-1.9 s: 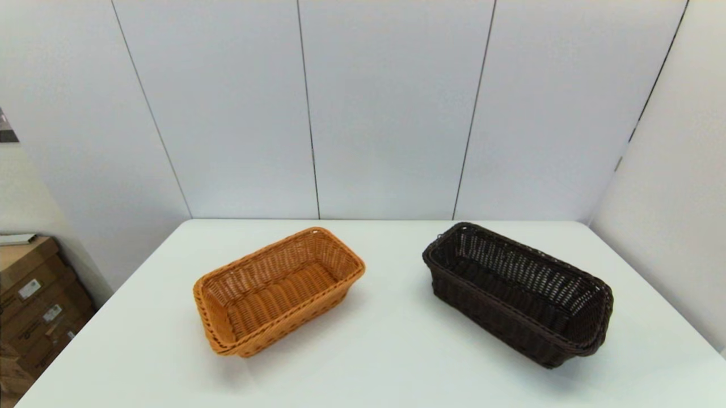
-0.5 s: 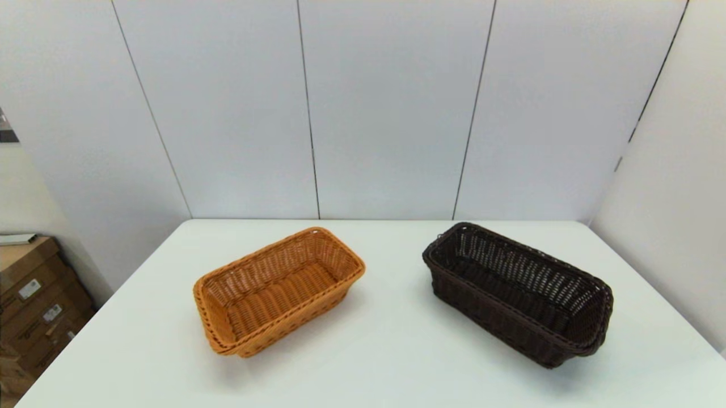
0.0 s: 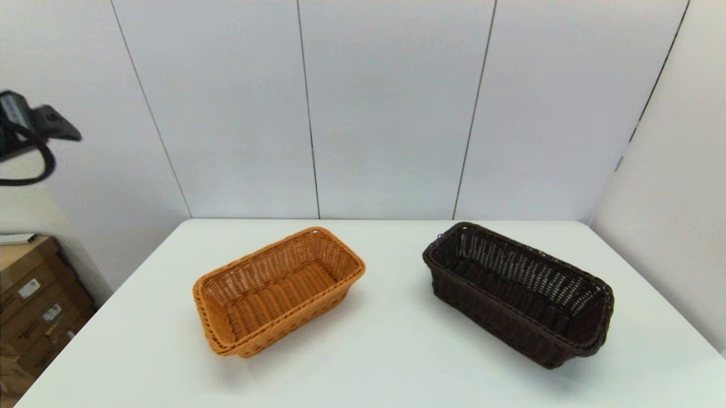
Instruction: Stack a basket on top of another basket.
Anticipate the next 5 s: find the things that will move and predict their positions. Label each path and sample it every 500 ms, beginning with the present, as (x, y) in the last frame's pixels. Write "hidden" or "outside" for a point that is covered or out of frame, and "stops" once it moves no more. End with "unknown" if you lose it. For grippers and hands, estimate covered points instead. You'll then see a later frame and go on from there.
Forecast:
orange wicker basket: (279, 291) (279, 291) (279, 291) (279, 291) (279, 291) (280, 291) (288, 288) (284, 277) (279, 265) (275, 259) (280, 263)
robot's left gripper: (22, 155) (143, 261) (178, 307) (197, 317) (220, 324) (222, 327) (221, 315) (222, 309) (205, 285) (195, 269) (206, 256)

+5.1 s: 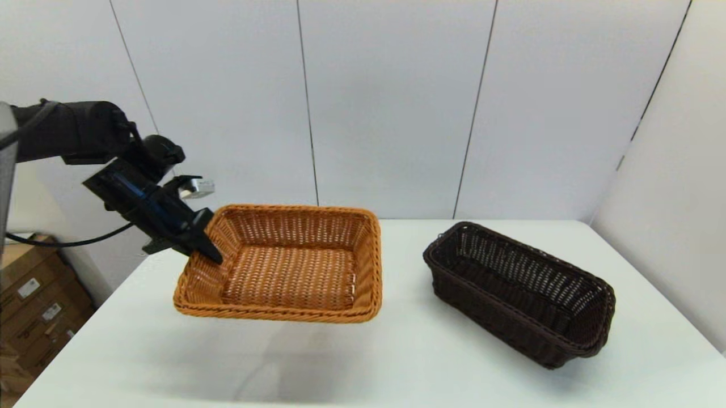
orange wicker basket: (281, 264) (316, 282) (344, 297) stops
robot's left gripper: (212, 257) (255, 277) (275, 288) (275, 292) (274, 292) (273, 292) (273, 291) (249, 271) (181, 210) outside outside

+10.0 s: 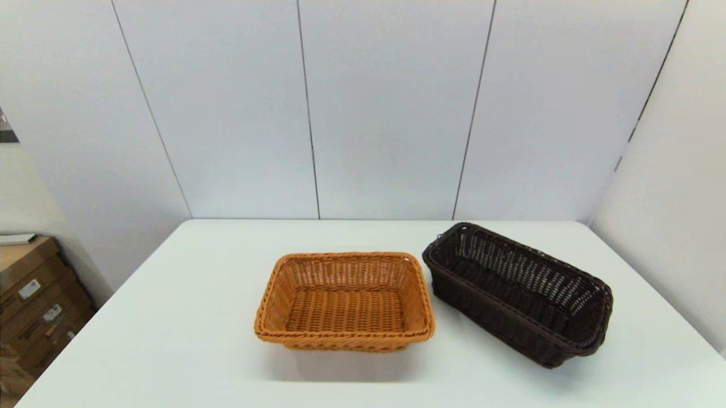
dark brown wicker basket: (518, 294) (518, 294) (518, 294) (518, 294) (518, 294) (518, 294) (518, 294) (518, 294) (517, 296) (517, 296) (538, 280)
robot's right gripper: outside outside outside (647, 238) (624, 291) (603, 315) (588, 331) (587, 328) (585, 329) (586, 329) (609, 306)

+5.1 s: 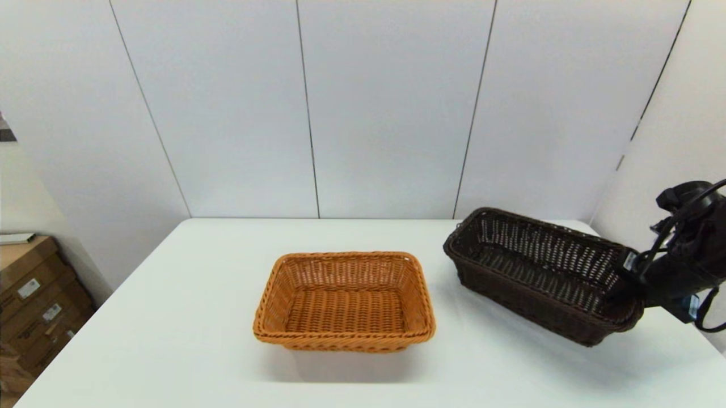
dark brown wicker basket: (543, 275) (535, 250) (526, 224) (479, 215) (407, 216) (359, 233) (328, 260) (314, 264) (326, 260) (337, 261) (340, 275)
robot's right gripper: (617, 300) (635, 268) (632, 236) (563, 227) (483, 226) (455, 237) (414, 254) (394, 263) (404, 258) (413, 259) (414, 272)

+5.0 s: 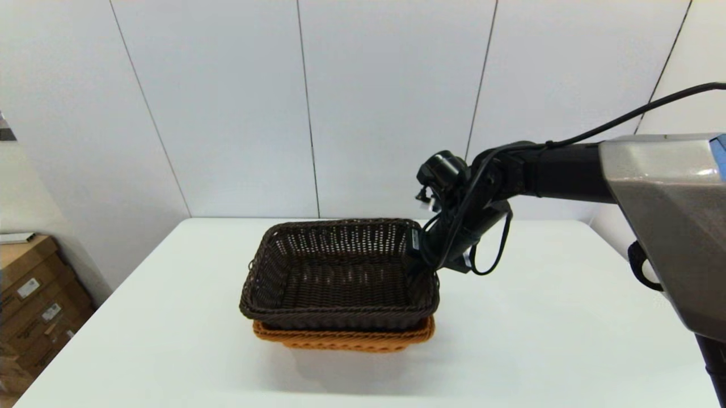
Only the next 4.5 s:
orange wicker basket: (345, 303) (352, 302) (359, 302) stops
dark brown wicker basket: (340, 275) (348, 276) (356, 278) stops
robot's right gripper: (414, 272) (412, 276) (420, 270) (444, 248) (473, 227) (567, 173) outside outside stops

